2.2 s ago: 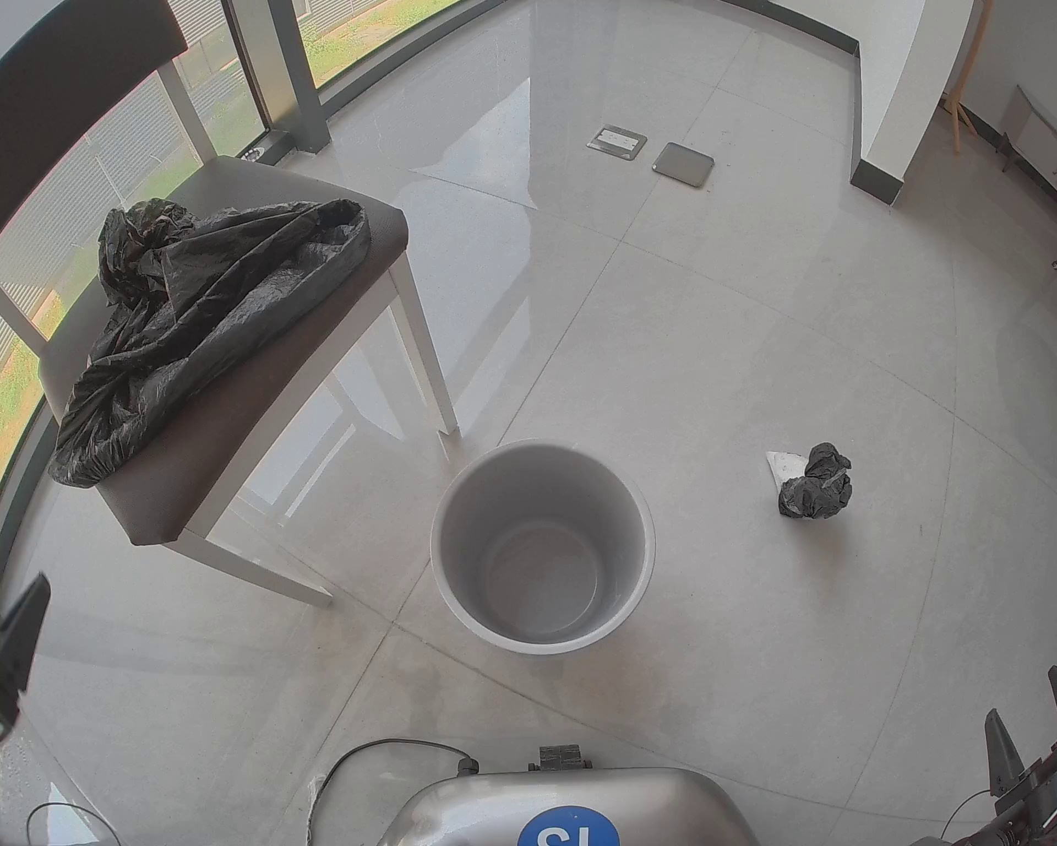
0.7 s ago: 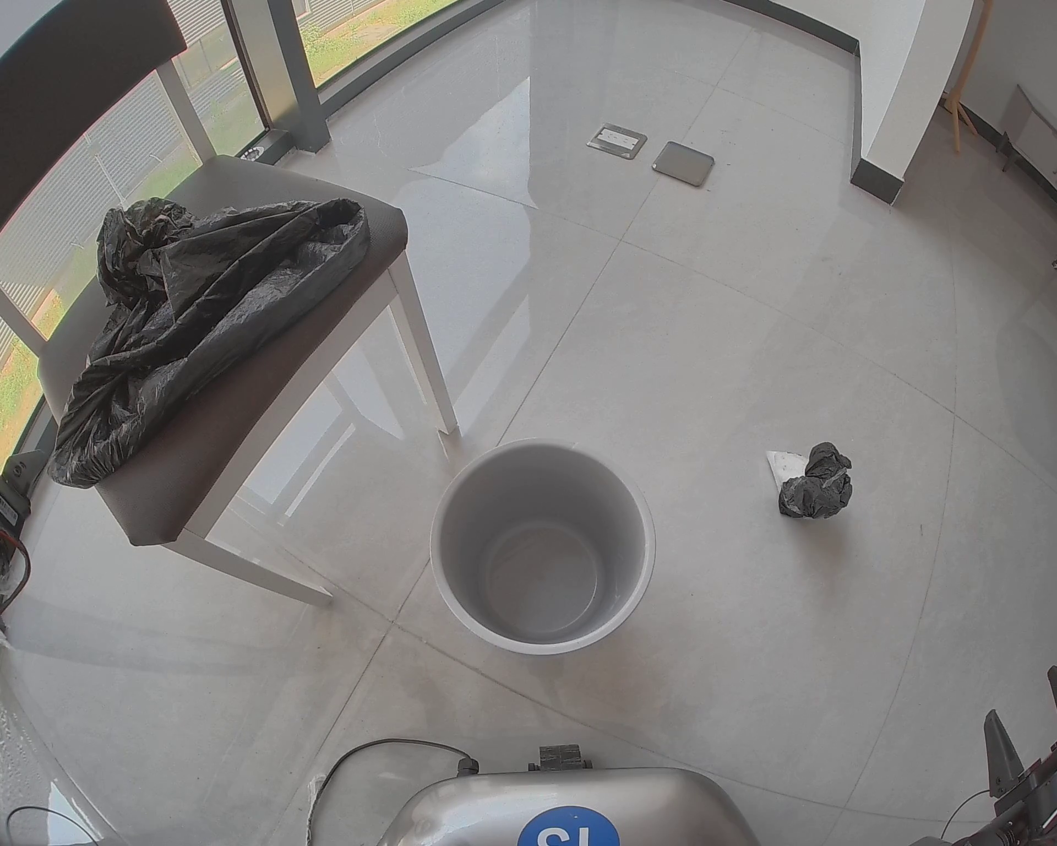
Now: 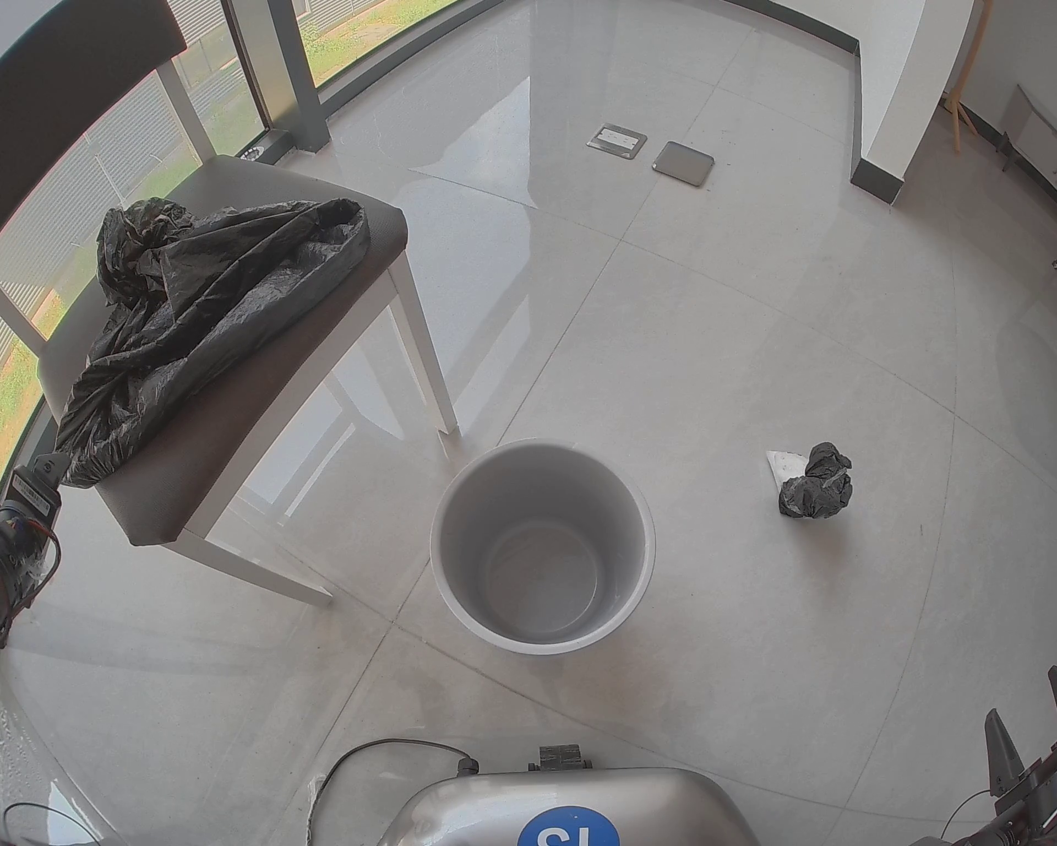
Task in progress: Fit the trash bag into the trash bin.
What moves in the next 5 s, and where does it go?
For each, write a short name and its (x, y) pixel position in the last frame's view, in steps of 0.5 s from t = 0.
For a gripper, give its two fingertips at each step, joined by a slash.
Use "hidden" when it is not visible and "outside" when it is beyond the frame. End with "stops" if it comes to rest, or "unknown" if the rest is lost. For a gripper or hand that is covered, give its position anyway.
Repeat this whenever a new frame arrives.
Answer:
black trash bag: (201, 317) (201, 317) (201, 317) (201, 317) (201, 317) (201, 317) (201, 317) (201, 317) (201, 319) (200, 322) (191, 335)
robot's left gripper: (39, 545)/(68, 463) (41, 515)/(62, 458) (56, 506)/(58, 502) (51, 515)/(52, 511) (34, 512)/(35, 508) (25, 565)/(47, 478) (28, 555)/(62, 477) (45, 506)/(83, 428) (54, 497)/(93, 420) (75, 468)/(77, 464) (61, 484)/(63, 480)

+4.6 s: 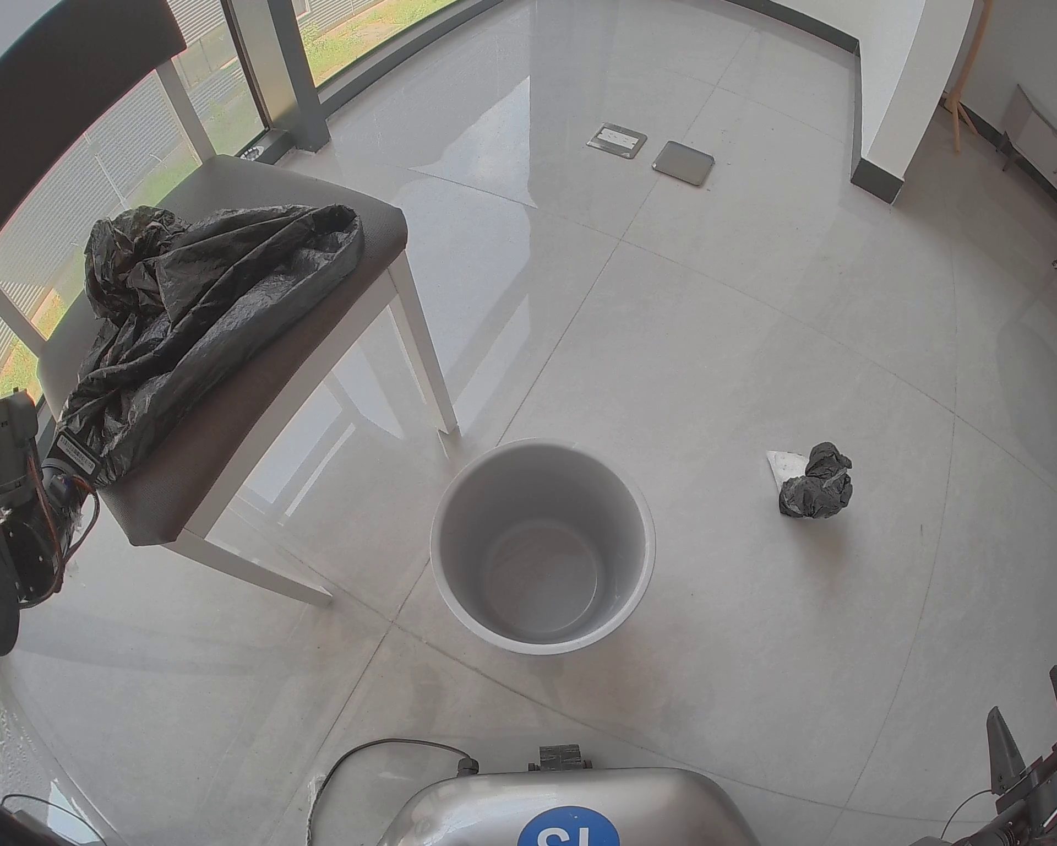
black trash bag: (200, 322) (188, 339) (214, 343) (276, 306) (343, 263) (433, 257) (573, 389) (553, 457) (573, 399) (538, 282) (574, 251)
robot's left gripper: (75, 469)/(77, 465) (57, 487)/(58, 483) (69, 452)/(72, 450) (92, 387)/(96, 387) (132, 143)/(137, 141) (407, 42)/(414, 40) (555, 262)/(562, 263) (545, 465)/(551, 467) (570, 254)/(577, 254) (542, 103)/(550, 102) (591, 24)/(599, 21)
robot's right gripper: (998, 707)/(1054, 670) (998, 707)/(1054, 670) (993, 711)/(1049, 672) (978, 726)/(1034, 676) (1000, 694)/(1048, 648) (969, 649)/(1022, 604) (915, 564)/(970, 518) (877, 578)/(934, 523) (873, 599)/(930, 539) (866, 567)/(922, 501) (783, 467)/(842, 410)

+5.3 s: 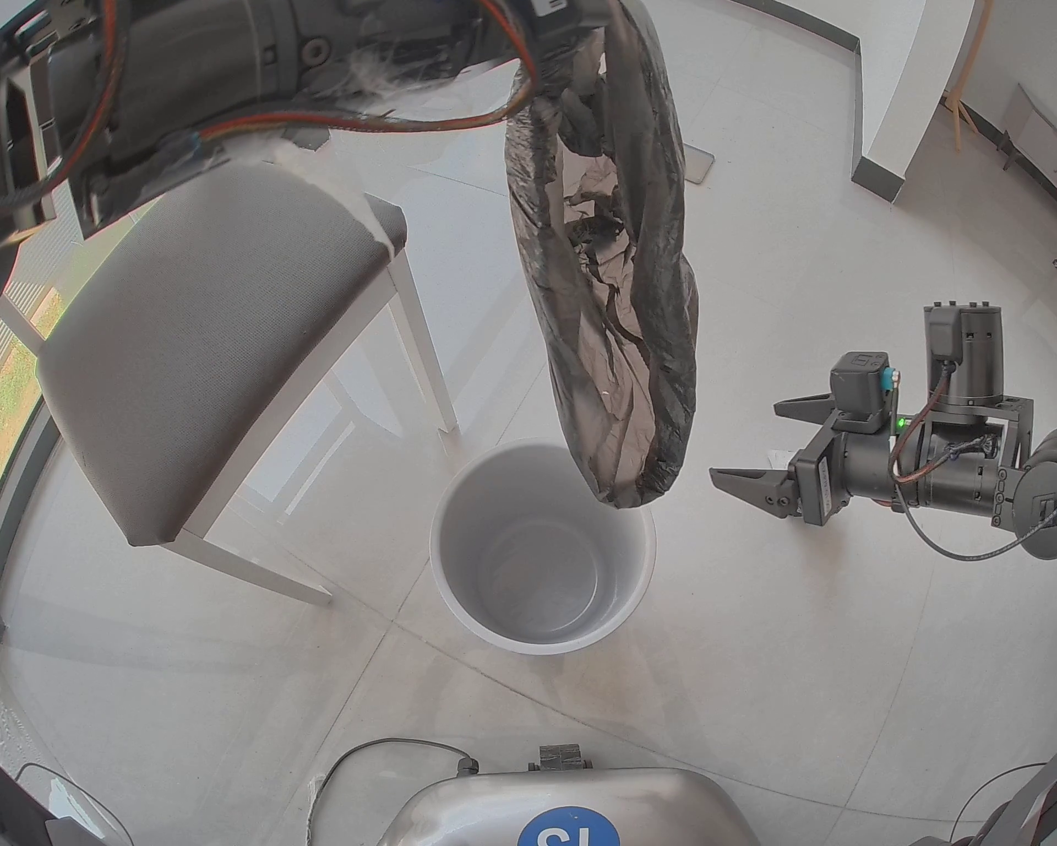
black trash bag: (608, 248) (605, 232) (603, 216) (596, 209) (584, 243) (571, 386) (559, 528) (562, 592) (575, 570) (557, 539) (551, 537)
robot's left gripper: (594, 0)/outside outside outside outside (594, 1)/outside (475, 248)/(483, 248) (376, 414)/(382, 415) (459, 514)/(466, 516) (506, 498)/(511, 499) (447, 448)/(451, 448) (426, 457)/(431, 457)
robot's right gripper: (714, 472)/(776, 412) (637, 463)/(703, 402) (598, 416)/(668, 367) (621, 395)/(633, 388) (634, 442)/(637, 440) (654, 559)/(657, 555) (645, 722)/(648, 718) (646, 746)/(649, 742) (655, 671)/(658, 668) (637, 608)/(639, 606) (659, 583)/(661, 581)

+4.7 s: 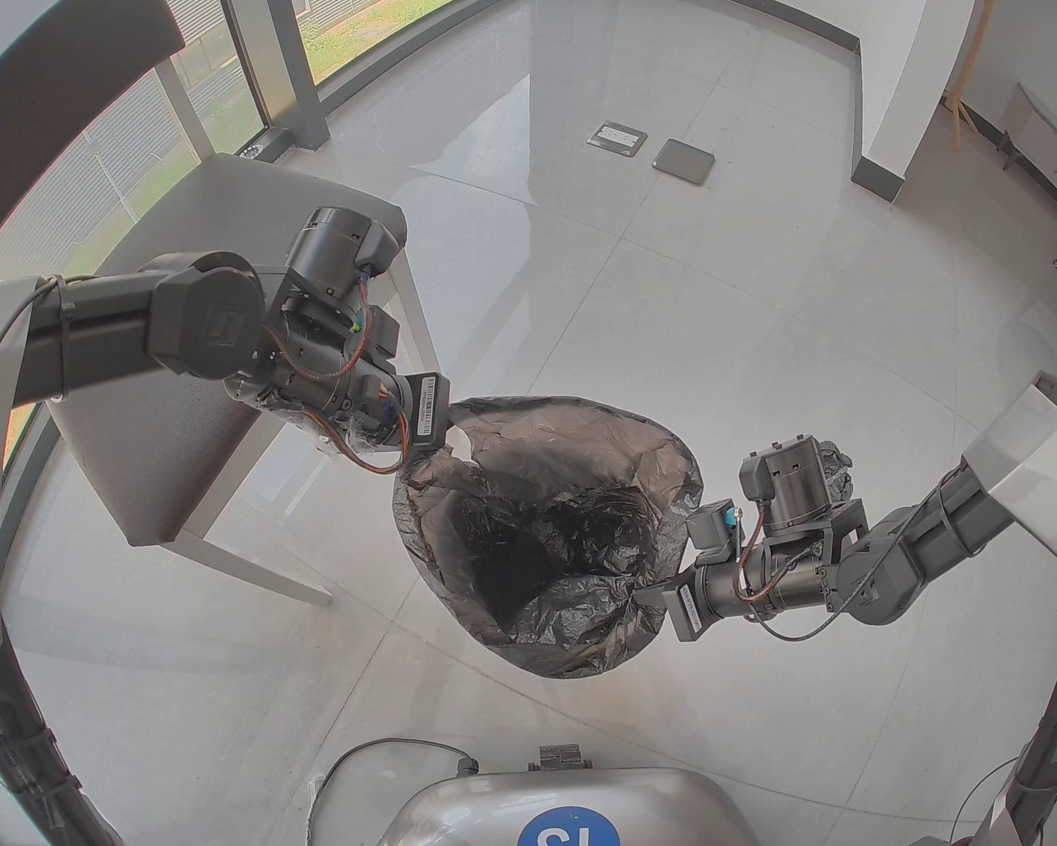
black trash bag: (552, 529) (550, 542) (543, 536) (536, 541) (535, 542) (539, 546) (542, 549) (542, 549) (542, 549) (536, 549) (520, 552)
robot's left gripper: (438, 442)/(442, 442) (416, 470)/(420, 471) (422, 454)/(426, 454) (388, 469)/(392, 470) (385, 466)/(394, 466) (365, 477)/(450, 483) (427, 513)/(522, 532) (409, 467)/(510, 486) (407, 438)/(509, 463) (412, 444)/(517, 472) (416, 434)/(522, 459)
robot's right gripper: (637, 596)/(640, 594) (665, 581)/(668, 580) (640, 593)/(697, 555) (652, 577)/(710, 537) (660, 579)/(717, 534) (659, 578)/(717, 532) (661, 608)/(718, 555) (797, 562)/(849, 511) (869, 538)/(919, 501) (872, 527)/(921, 496) (869, 523)/(917, 493)

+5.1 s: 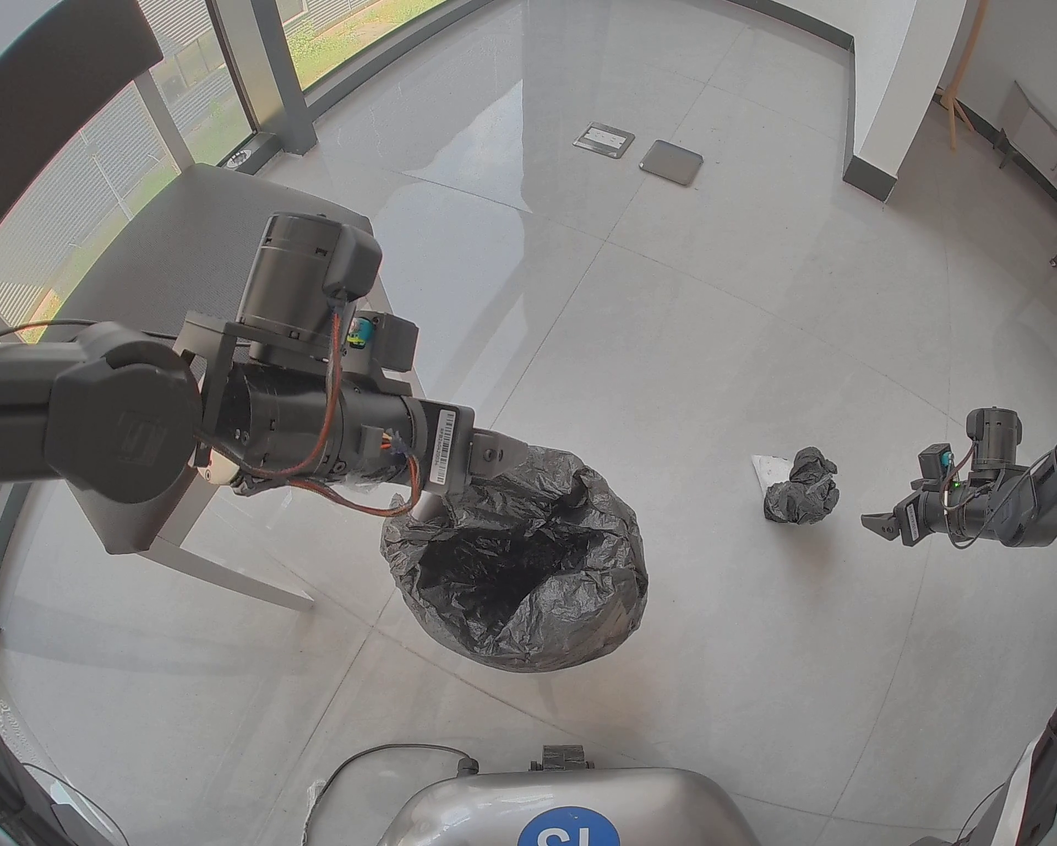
crumpled black and white trash bundle: (798, 486) (798, 486) (798, 486) (799, 487) (801, 487) (804, 400) (657, 451) (572, 501) (514, 555) (515, 562) (516, 569)
robot's left gripper: (416, 429)/(522, 453) (408, 430)/(514, 452) (387, 431)/(490, 452) (362, 438)/(463, 458) (348, 441)/(448, 468) (354, 464)/(450, 498) (344, 455)/(435, 502) (328, 426)/(422, 469) (321, 416)/(414, 454) stops
robot's right gripper: (867, 517)/(915, 487) (827, 494)/(873, 464) (801, 483)/(847, 453) (794, 485)/(824, 466) (815, 470)/(817, 469) (819, 383)/(821, 381) (678, 427)/(680, 422) (588, 492)/(591, 487) (523, 540)/(525, 536) (504, 596)/(546, 516) (520, 618)/(560, 536)

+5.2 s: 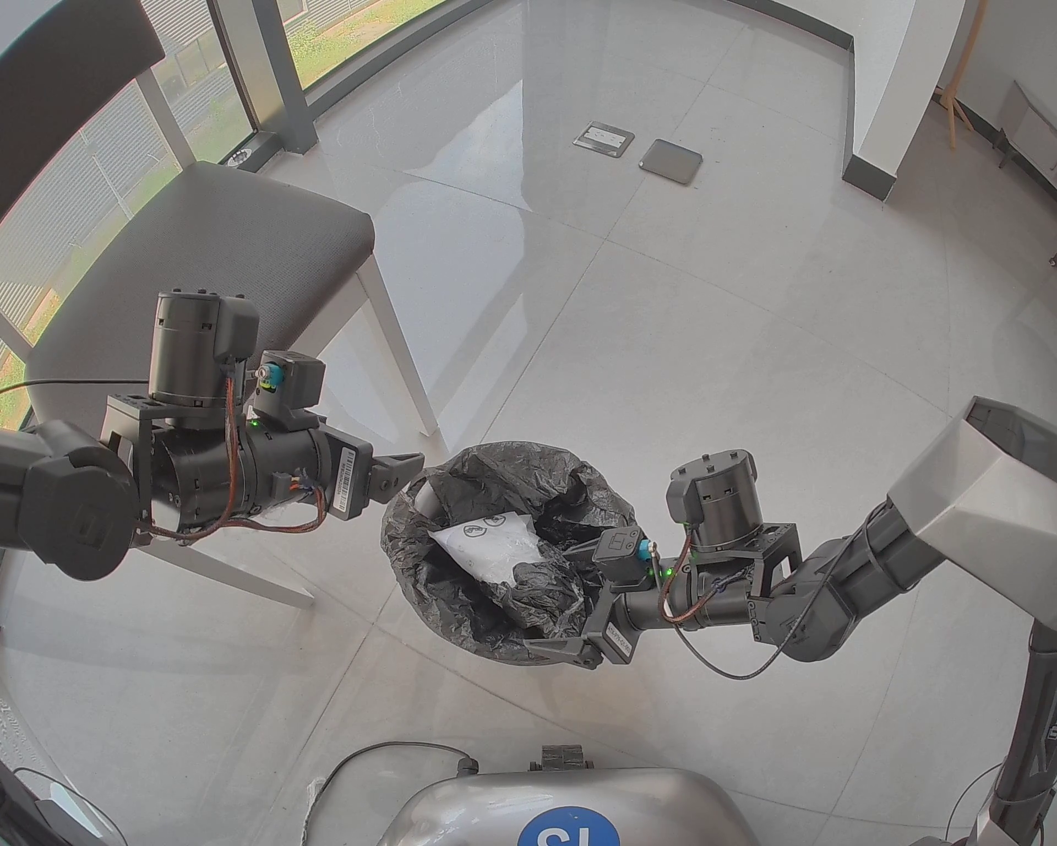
robot's left gripper: (328, 423)/(420, 463) (329, 420)/(421, 460) (329, 420)/(421, 460) (332, 420)/(423, 459) (308, 431)/(401, 472) (129, 483)/(223, 526) outside outside outside/(11, 696) (45, 702)/(121, 742) (47, 703)/(123, 743)
robot's right gripper: (528, 641)/(566, 560) (539, 612)/(546, 597) (531, 534)/(532, 531) (502, 534)/(543, 467) (608, 515)/(666, 451) (864, 509)/(927, 458) (1031, 609)/outside (1024, 694)/outside (1016, 690)/outside (1015, 690)/outside (989, 719)/(1049, 666)

